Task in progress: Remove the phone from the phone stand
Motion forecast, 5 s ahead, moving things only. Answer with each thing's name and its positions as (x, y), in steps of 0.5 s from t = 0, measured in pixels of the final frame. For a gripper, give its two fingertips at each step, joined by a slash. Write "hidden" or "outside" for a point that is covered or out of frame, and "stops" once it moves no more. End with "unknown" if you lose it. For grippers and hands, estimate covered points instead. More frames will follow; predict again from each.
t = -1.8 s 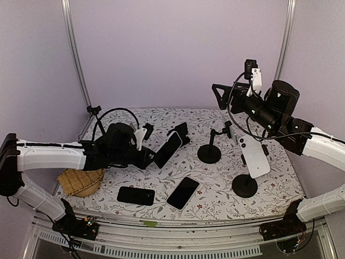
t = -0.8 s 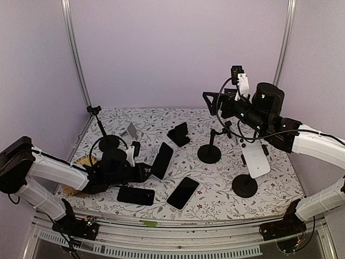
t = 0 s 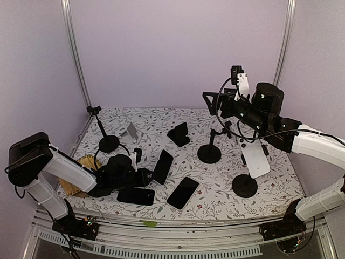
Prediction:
robot's left gripper: (154, 175)/(155, 175) (150, 175)/(154, 175) (143, 178)/(149, 178) (134, 165)/(151, 165) (139, 163)/(153, 169) (166, 161)/(179, 173) (193, 164)/(207, 174) (213, 157)/(224, 171) (225, 130)/(227, 143) (236, 143)/(234, 149) (244, 143)/(242, 147)
robot's right gripper: (205, 94)/(225, 91) (204, 94)/(225, 91) (204, 94)/(225, 91) (203, 94)/(223, 91) (219, 93)/(238, 94) (243, 111)/(261, 116) (249, 134)/(267, 142) (254, 146)/(268, 155) (251, 151)/(263, 156) (250, 153)/(262, 158) (249, 155)/(260, 159)

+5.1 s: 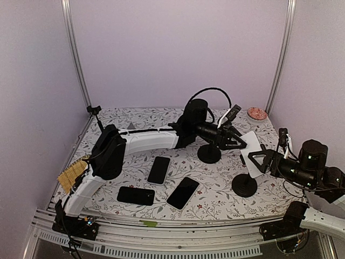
white phone: (253, 154) (252, 155) (244, 153) (239, 155) (240, 162) (243, 169) (240, 170) (239, 170) (236, 170) (225, 170) (213, 172)
black round-base clamp stand: (248, 174) (246, 172) (241, 169) (233, 170) (230, 173) (232, 175) (230, 176) (228, 176) (226, 176) (221, 176) (215, 175)
robot's left gripper: (246, 143)/(245, 147) (245, 146)/(245, 146) (234, 145)/(235, 145) (224, 144)/(225, 145) (229, 157)/(229, 157) (231, 163)/(232, 165) (228, 165)/(229, 166) (226, 165)/(228, 166) (223, 164)/(224, 165) (210, 164)/(211, 165) (198, 166)/(199, 168)
robot's right gripper: (249, 155)/(260, 160) (249, 155)/(261, 159) (248, 149)/(261, 154) (249, 139)/(260, 143) (249, 138)/(257, 152) (243, 152)/(253, 164) (238, 154)/(246, 162) (237, 156)/(243, 160) (233, 155)/(240, 160) (221, 156)/(228, 160) (213, 159)/(220, 163)

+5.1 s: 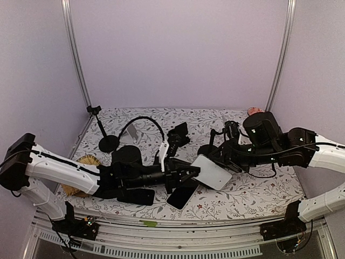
white phone: (211, 172) (203, 171) (203, 171) (208, 173) (209, 176) (203, 176) (196, 176) (190, 175) (183, 169) (170, 153) (161, 142)
black round-base clamp stand: (214, 174) (210, 174) (210, 174) (212, 174) (213, 175) (211, 175) (208, 176) (207, 176) (210, 177) (215, 179) (224, 176)
robot's left gripper: (197, 166)/(198, 167) (188, 165)/(189, 167) (186, 164)/(187, 165) (193, 167)/(194, 169) (195, 168)/(196, 170) (187, 168)/(187, 170) (179, 168)/(180, 170) (173, 168)/(174, 169) (169, 166)/(170, 167) (151, 142)/(153, 143) (145, 138)/(146, 139)
robot's right gripper: (211, 159)/(218, 163) (208, 161)/(216, 165) (209, 161)/(216, 165) (209, 162)/(218, 167) (210, 163)/(217, 167) (203, 165)/(210, 169) (200, 166)/(208, 170) (199, 167)/(207, 171) (199, 167)/(207, 171) (205, 180)/(214, 181) (219, 163)/(227, 166)

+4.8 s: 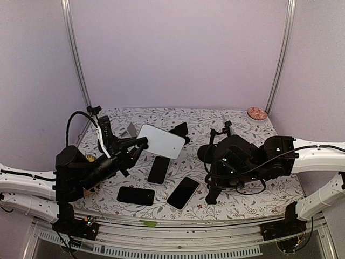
white phone: (161, 141) (161, 142) (161, 142) (161, 144) (163, 146) (167, 150) (166, 148) (149, 140) (132, 138) (125, 146) (125, 159)
black round-base clamp stand: (218, 181) (232, 171) (246, 161) (253, 155) stops
robot's left gripper: (145, 138)/(146, 139) (145, 138)/(146, 139) (145, 139)/(146, 140) (145, 139)/(146, 140) (148, 142)/(149, 143) (153, 145)/(155, 146) (157, 145)/(158, 147) (137, 135)/(139, 135) (118, 135)/(120, 136) (116, 143)/(118, 143) (117, 153)/(118, 153)
robot's right gripper: (207, 179)/(216, 180) (235, 149)/(242, 154) (256, 135)/(261, 141) (269, 124)/(273, 130) (267, 121)/(271, 127) (264, 114)/(272, 127) (268, 102)/(279, 115) (234, 105)/(248, 113) (190, 109)/(210, 110) (171, 75)/(194, 74) (179, 89)/(201, 88)

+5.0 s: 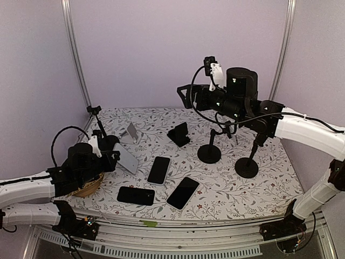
white phone: (125, 159) (126, 163) (126, 166) (130, 169) (131, 171) stops
robot's left gripper: (117, 153)/(118, 153) (116, 158)/(118, 157) (116, 161)/(118, 160) (116, 168)/(120, 166) (117, 171)/(122, 169) (116, 170)/(125, 168) (116, 167)/(127, 165) (131, 148)/(142, 150) (179, 134)/(187, 143) (205, 128)/(212, 136) (215, 134)/(217, 137)
robot's right gripper: (179, 89)/(201, 88) (179, 88)/(201, 87) (181, 88)/(202, 88) (180, 89)/(202, 88) (180, 89)/(201, 88) (180, 89)/(201, 88) (180, 89)/(201, 88) (192, 91)/(214, 89) (203, 93)/(225, 92) (214, 96)/(236, 96) (214, 97)/(236, 97)

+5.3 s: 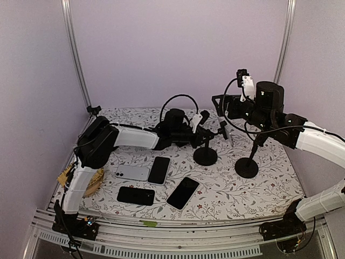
black round-base stand with angled arm: (209, 145) (194, 153) (187, 157) (207, 157) (210, 156) (210, 156) (211, 156) (207, 156) (196, 157) (177, 154) (160, 147)
silver phone: (226, 132) (211, 138) (206, 143) (225, 154) (229, 156) (229, 156) (230, 156) (226, 156) (217, 155) (203, 146) (190, 134)
robot's left gripper: (211, 135)/(213, 137) (190, 145)/(192, 147) (181, 149)/(186, 154) (188, 142)/(195, 150) (206, 136)/(214, 145) (217, 142)/(224, 151) (221, 141)/(229, 150) (226, 145)/(230, 149) (223, 149)/(224, 151) (195, 128)/(198, 130) (172, 127)/(175, 129)
robot's right gripper: (214, 98)/(235, 97) (212, 98)/(232, 97) (207, 101)/(227, 100) (206, 103)/(226, 101) (207, 103)/(227, 101) (209, 101)/(229, 99) (209, 101)/(229, 99) (209, 101)/(229, 99) (209, 102)/(229, 99) (202, 103)/(220, 102) (191, 136)/(206, 133)

